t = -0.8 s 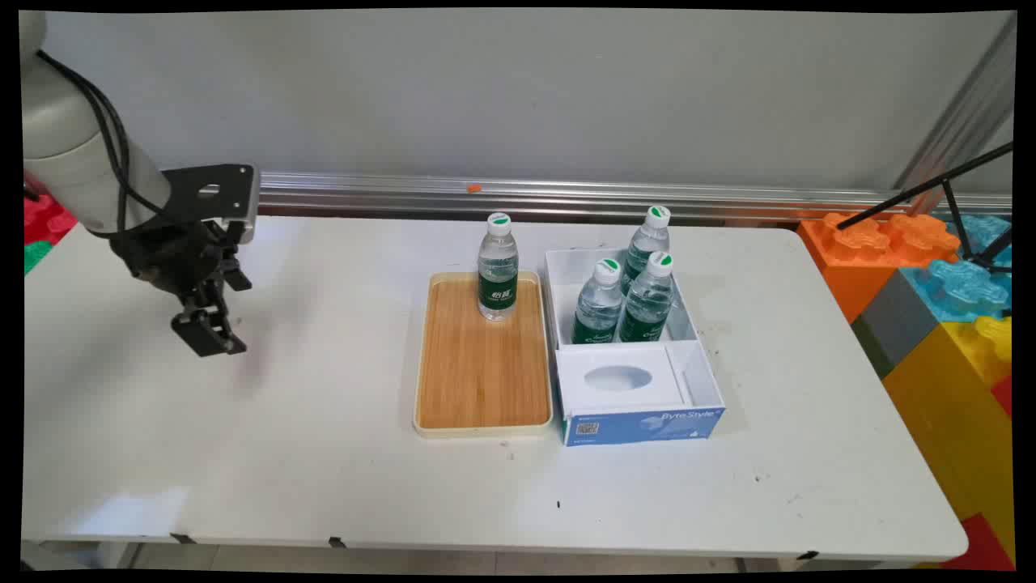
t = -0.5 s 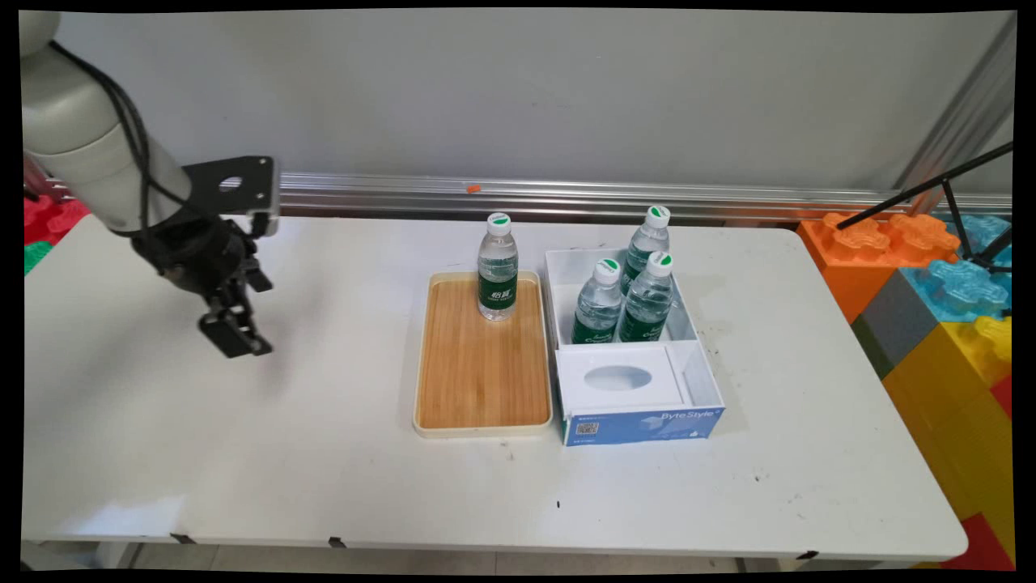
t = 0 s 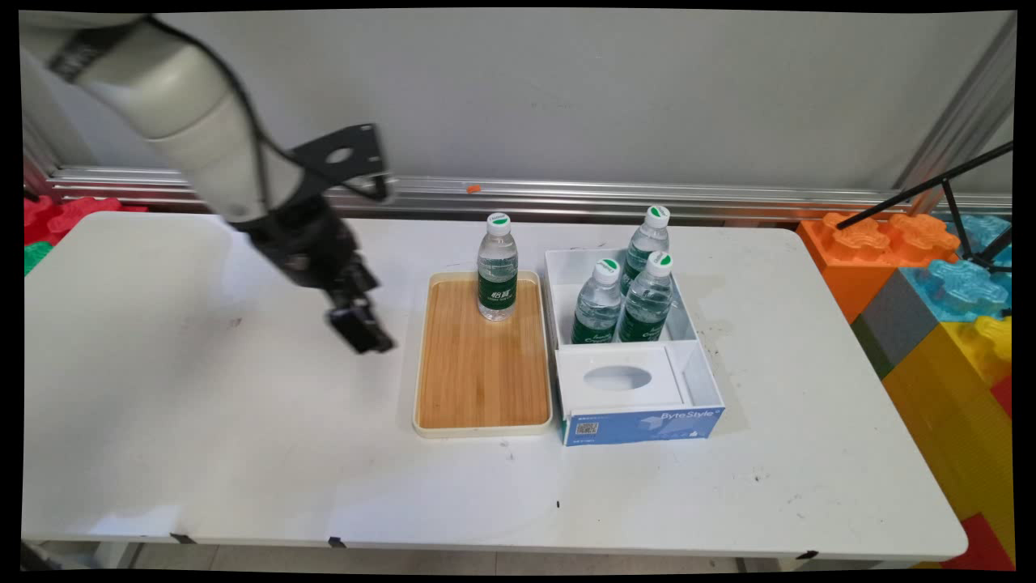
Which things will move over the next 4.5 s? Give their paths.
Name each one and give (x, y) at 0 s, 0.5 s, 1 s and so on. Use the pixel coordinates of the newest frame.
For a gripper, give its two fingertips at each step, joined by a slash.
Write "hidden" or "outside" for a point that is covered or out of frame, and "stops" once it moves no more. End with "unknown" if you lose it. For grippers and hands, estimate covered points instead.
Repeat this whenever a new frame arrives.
water bottle with green label: (597, 311) (597, 311) (597, 311) (597, 311) (597, 311) (595, 307) (585, 267) (568, 242) (528, 279) (490, 314)
black robot gripper: (387, 347)/(374, 287) (488, 333)/(470, 278) (572, 324)/(551, 274) (602, 329)/(581, 281) (611, 331)/(594, 288) (608, 324)/(597, 294) (602, 285)/(591, 255) (588, 260)/(577, 231) (540, 297)/(534, 267) (495, 332)/(494, 301)

